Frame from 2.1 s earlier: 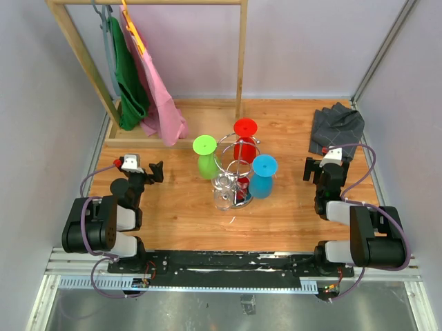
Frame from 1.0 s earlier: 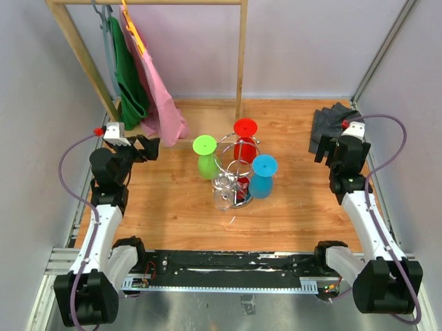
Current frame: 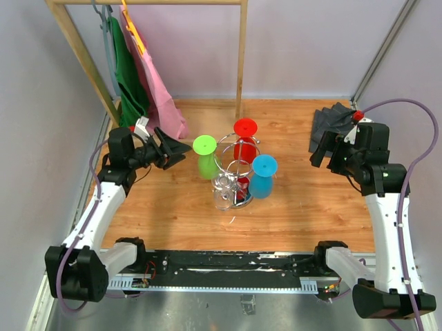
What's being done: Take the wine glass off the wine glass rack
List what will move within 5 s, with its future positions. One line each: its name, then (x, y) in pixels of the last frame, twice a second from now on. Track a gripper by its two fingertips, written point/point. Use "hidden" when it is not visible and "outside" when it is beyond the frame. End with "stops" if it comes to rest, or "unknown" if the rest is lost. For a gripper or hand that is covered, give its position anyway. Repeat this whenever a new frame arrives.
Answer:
green wine glass: (207, 158) (206, 158) (205, 157) (206, 157) (210, 154) (208, 151) (198, 150) (185, 154) (172, 159) (158, 151) (151, 146)
robot's left gripper: (185, 156)/(190, 147) (195, 148)/(198, 142) (198, 145)/(198, 145) (199, 145)/(199, 145) (202, 141)/(202, 141) (201, 139)/(201, 138) (191, 139)/(191, 139) (179, 146)/(179, 146) (168, 164)/(169, 164) (166, 163)/(166, 163) (157, 178)/(157, 178)
robot's right gripper: (312, 158)/(339, 165) (313, 157)/(340, 164) (314, 157)/(342, 165) (314, 159)/(342, 166) (315, 159)/(342, 166) (316, 161)/(344, 168) (316, 161)/(344, 168) (318, 156)/(347, 162) (309, 151)/(337, 153) (306, 149)/(332, 150) (303, 145)/(329, 146)

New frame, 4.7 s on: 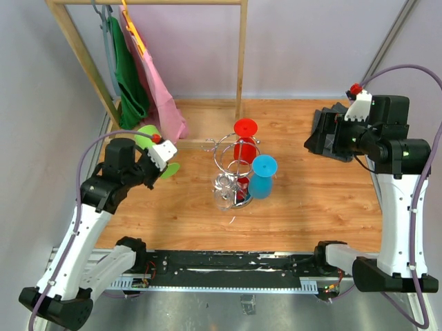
green wine glass: (153, 147) (150, 146) (173, 147) (184, 156) (189, 162) (192, 162) (215, 154) (273, 139) (314, 126) (307, 134) (305, 155)
robot's left gripper: (165, 168)/(165, 168) (156, 174)/(156, 174) (166, 174)/(166, 174) (170, 185)/(170, 185) (171, 189)/(171, 189) (172, 189)/(172, 189) (172, 164)/(169, 183) (153, 118)/(171, 145) (157, 100)/(183, 116) stops
robot's right gripper: (306, 144)/(332, 145) (294, 132)/(319, 130) (244, 133)/(264, 125) (202, 149)/(216, 135) (189, 152)/(204, 139) (186, 160)/(186, 159) (200, 149)/(200, 149) (323, 76)/(324, 76) (307, 128)/(307, 128) (296, 128)/(297, 128) (299, 149)/(299, 149)

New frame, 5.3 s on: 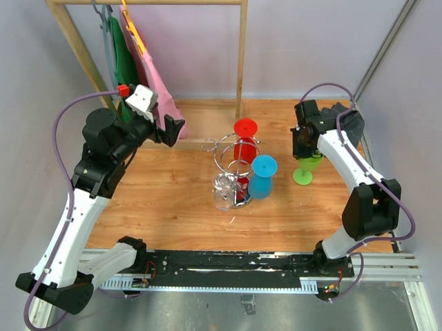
robot's left gripper: (158, 104)/(184, 119) (160, 105)/(186, 121) (167, 109)/(191, 123) (170, 112)/(194, 125) (170, 114)/(193, 126) (170, 115)/(193, 127) (170, 116)/(193, 128) stops
robot's right gripper: (299, 158)/(299, 158) (293, 150)/(308, 150) (286, 119)/(304, 121) (262, 114)/(275, 118) (255, 125)/(265, 130) (252, 122)/(258, 127) (253, 127)/(255, 128) (255, 127)/(256, 128) (255, 123)/(258, 127) (254, 125)/(255, 126) (255, 122)/(256, 123)

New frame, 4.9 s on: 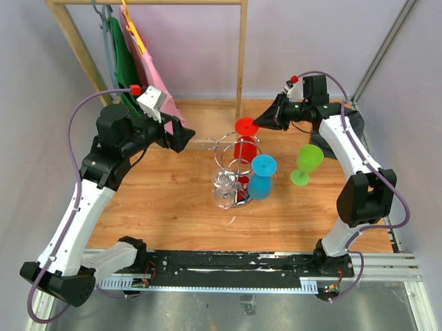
red wine glass: (246, 140) (248, 139) (248, 139) (248, 139) (250, 139) (255, 134) (266, 121) (279, 106) (279, 93) (261, 93) (244, 92)
robot's left gripper: (172, 117)/(195, 131) (174, 118)/(196, 132) (174, 119)/(196, 133) (174, 121)/(196, 134) (175, 121)/(196, 134) (175, 121)/(196, 134) (176, 121)/(197, 135) (177, 120)/(198, 133) (183, 113)/(203, 124) (198, 107)/(211, 113) (208, 106)/(214, 111)
robot's right gripper: (255, 123)/(256, 124) (255, 120)/(257, 123) (253, 120)/(256, 123) (253, 117)/(255, 121) (254, 118)/(254, 119) (258, 112)/(258, 112) (265, 110)/(265, 110) (295, 94)/(295, 94) (301, 57)/(301, 57) (275, 59)/(275, 59) (266, 70)/(266, 71)

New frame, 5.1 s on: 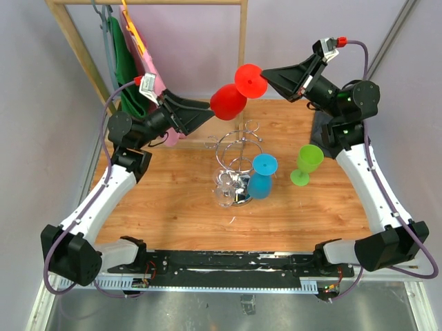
red wine glass: (238, 92) (234, 93) (231, 96) (226, 97) (221, 100) (224, 106) (227, 118) (226, 132) (262, 139) (298, 146) (310, 166)
robot's left gripper: (209, 104)/(213, 110) (212, 105)/(215, 110) (210, 105)/(211, 106) (204, 105)/(204, 105) (204, 109)/(204, 109) (206, 117)/(206, 117) (206, 129)/(206, 129) (203, 144)/(203, 144) (209, 116)/(209, 116) (276, 137)/(276, 138) (296, 179)/(296, 179)
robot's right gripper: (262, 71)/(262, 71) (257, 74)/(257, 74) (257, 73)/(257, 73) (254, 75)/(254, 75) (251, 81)/(250, 83) (267, 99)/(267, 105) (273, 112)/(277, 120) (290, 114)/(295, 123) (307, 117)/(315, 126) (334, 119)/(357, 132) (388, 144)/(422, 167)

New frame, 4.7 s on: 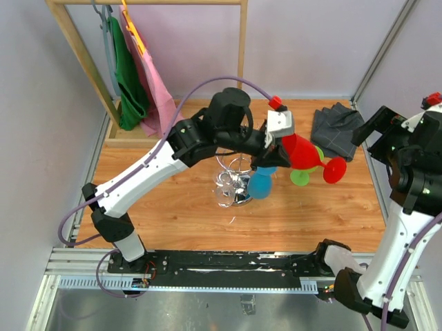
red wine glass: (309, 156) (311, 174) (312, 192) (305, 203) (303, 205) stops
robot's left gripper: (291, 163)/(291, 163) (306, 192)/(306, 192) (300, 205)/(300, 205) (295, 214)/(295, 214) (290, 214)/(290, 214) (291, 210)/(288, 220) (297, 202)/(289, 223) (308, 188)/(301, 217) (292, 139)/(297, 176) (214, 96)/(238, 122) (198, 85)/(225, 101)
robot's right gripper: (357, 131)/(386, 147) (403, 151)/(439, 177) (407, 158)/outside (407, 161)/outside (404, 162)/(441, 189) (401, 161)/(438, 187) (398, 161)/(433, 186) (396, 158)/(431, 183) (360, 125)/(389, 141) (316, 143)/(328, 160) (287, 155)/(298, 169)

